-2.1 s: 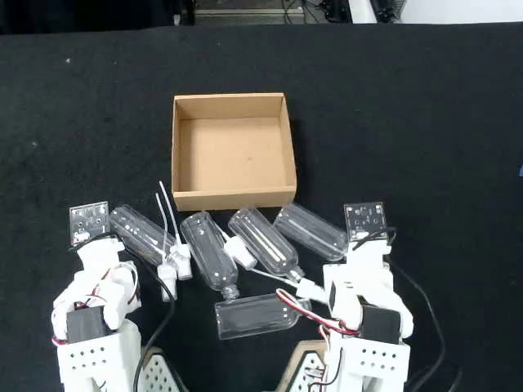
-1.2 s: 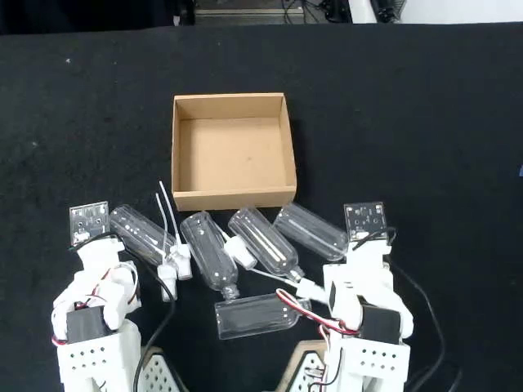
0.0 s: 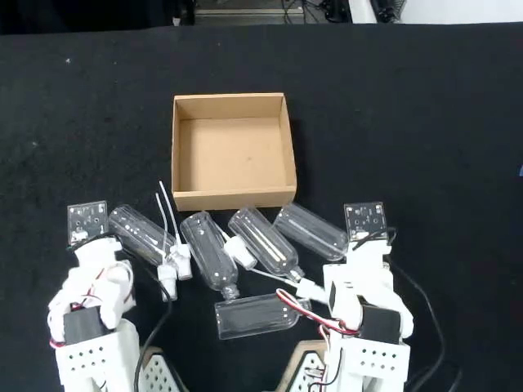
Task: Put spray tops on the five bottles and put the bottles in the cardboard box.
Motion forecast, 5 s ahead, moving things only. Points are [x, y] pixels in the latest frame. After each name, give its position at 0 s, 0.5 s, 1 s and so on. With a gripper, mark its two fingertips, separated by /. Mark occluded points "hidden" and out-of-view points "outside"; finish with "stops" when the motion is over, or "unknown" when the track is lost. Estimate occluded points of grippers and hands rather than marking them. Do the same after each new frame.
clear plastic bottle: [143, 236] [143, 236] [143, 236] [143, 236] [143, 236] [143, 237] [141, 241] [140, 245] [124, 249] [55, 257] [27, 283]
white spray top with tube: [167, 268] [167, 268] [167, 268] [167, 268] [167, 268] [167, 269] [167, 272] [168, 276] stops
left gripper: [110, 273]/[119, 273] [80, 270]/[88, 272] [81, 261]/[91, 266] [98, 243]/[121, 265] [118, 230]/[134, 273] [135, 221]/[139, 280] [137, 225]/[140, 277] [140, 229]/[141, 274] [126, 232]/[129, 272] [53, 240]/[73, 281] [24, 264]/[56, 300]

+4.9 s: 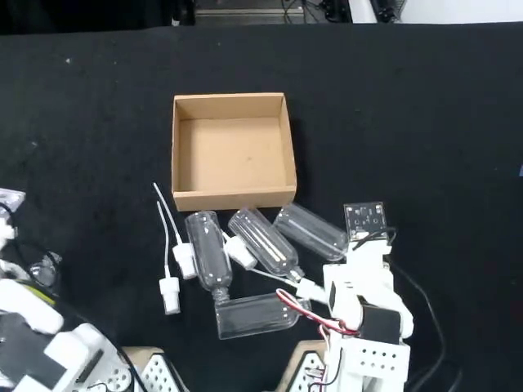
clear plastic bottle: [26, 283] [29, 282] [29, 283] [28, 284] [27, 284] [24, 280] [28, 274] [37, 263] [43, 255] hidden hidden
left gripper: [23, 266]/[56, 302] [26, 257]/[56, 292] [28, 256]/[57, 291] [30, 255]/[58, 290] [30, 252]/[59, 286] [27, 236]/[59, 269] [26, 223]/[63, 254] [22, 215]/[62, 234] [7, 208]/[46, 211] outside outside
right gripper: [346, 266]/[355, 266] [346, 266]/[355, 266] [346, 266]/[355, 266] [346, 266]/[355, 266] [347, 264]/[355, 264] [347, 255]/[355, 255] [355, 234]/[364, 231] [343, 209]/[352, 204] [249, 237]/[259, 228] [220, 259]/[236, 246] [191, 281]/[213, 265]

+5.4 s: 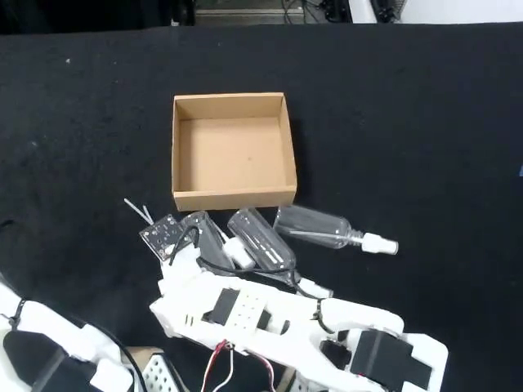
clear plastic bottle: hidden hidden hidden hidden hidden [47, 226] [90, 214] [122, 212] [125, 218] stops
white spray top with tube: [173, 278] [168, 282] [162, 287] [161, 289] [164, 292] hidden [447, 194] hidden hidden hidden hidden
left gripper: outside outside outside outside outside [16, 186]/[57, 176] [64, 179]/[105, 172] [97, 181]/[137, 173] [98, 188]/[139, 179] stops
right gripper: [168, 299]/[195, 279] [170, 305]/[194, 284] [172, 311]/[193, 288] [171, 310]/[187, 292] [174, 312]/[187, 296] [230, 256]/[245, 243] [364, 210]/[382, 212] [450, 220]/[467, 230] [460, 215]/[476, 227] [463, 223]/[475, 223] [467, 249]/[474, 233]

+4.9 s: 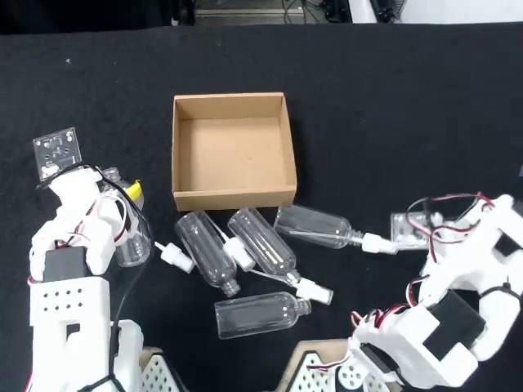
clear plastic bottle: [125, 219] [125, 219] [125, 219] [125, 219] [125, 219] [124, 211] [126, 184] [144, 163] [164, 168] [171, 180] [184, 185]
white spray top with tube: hidden hidden hidden hidden hidden hidden hidden [329, 63] [301, 49] [262, 47] [243, 52]
left gripper: [99, 189]/[140, 180] [99, 189]/[140, 180] [99, 189]/[140, 180] [99, 189]/[140, 180] [99, 189]/[140, 180] [97, 181]/[138, 172] [99, 156]/[143, 148] [122, 136]/[169, 135] [147, 139]/[193, 147] [155, 149]/[202, 160] [169, 155]/[215, 168]
right gripper: [470, 247]/[476, 230] [456, 257]/[467, 244] [446, 258]/[464, 255] [454, 240]/[472, 234] [454, 242]/[472, 236] [439, 201]/[459, 199] [376, 106]/[405, 108] [313, 47]/[351, 52] [283, 34]/[325, 37] [243, 35]/[286, 35] [224, 43]/[267, 41]

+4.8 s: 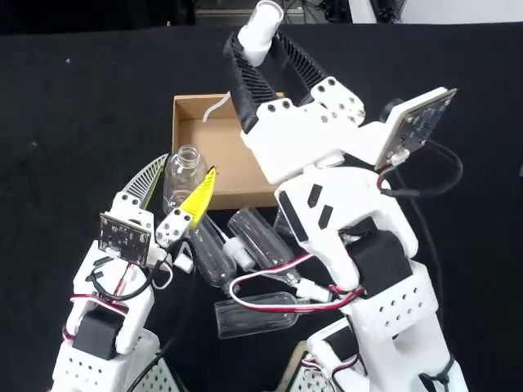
white spray top with tube: [252, 46] [239, 62] [238, 75] [231, 81] [223, 86] [209, 85] [206, 98] [202, 114] [197, 131] [191, 147] [190, 155]
right gripper: [233, 36]/[275, 33] [220, 53]/[263, 50] [219, 66]/[260, 62] [213, 73]/[251, 68] [204, 78]/[242, 73] [188, 76]/[228, 69] [187, 90]/[224, 82] [190, 102]/[220, 95] [193, 111]/[214, 103] [195, 119]/[208, 112] [188, 135]/[197, 128]

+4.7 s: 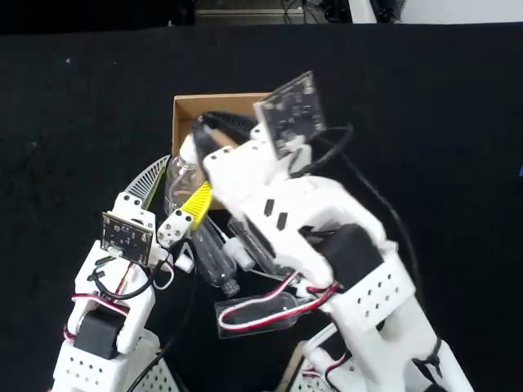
clear plastic bottle: [185, 185] [185, 185] [185, 185] [181, 159] [189, 136] [190, 116] [179, 106] [172, 98] [181, 97] [185, 104] [186, 110]
white spray top with tube: [189, 154] [190, 156] [190, 154] [179, 136] [190, 107] [192, 82] [174, 69] [164, 64] [174, 65] [179, 71] [181, 78]
left gripper: [170, 155]/[216, 169] [170, 155]/[216, 168] [170, 155]/[216, 168] [159, 127]/[212, 140] [170, 103]/[219, 114] [172, 83]/[217, 91] [159, 78]/[200, 78] [152, 72]/[190, 71] [160, 72]/[199, 71] [165, 79]/[203, 78] [168, 86]/[204, 84]
right gripper: [196, 122]/[206, 115] [183, 144]/[191, 137] [293, 121]/[302, 118] [302, 152]/[311, 149] stops

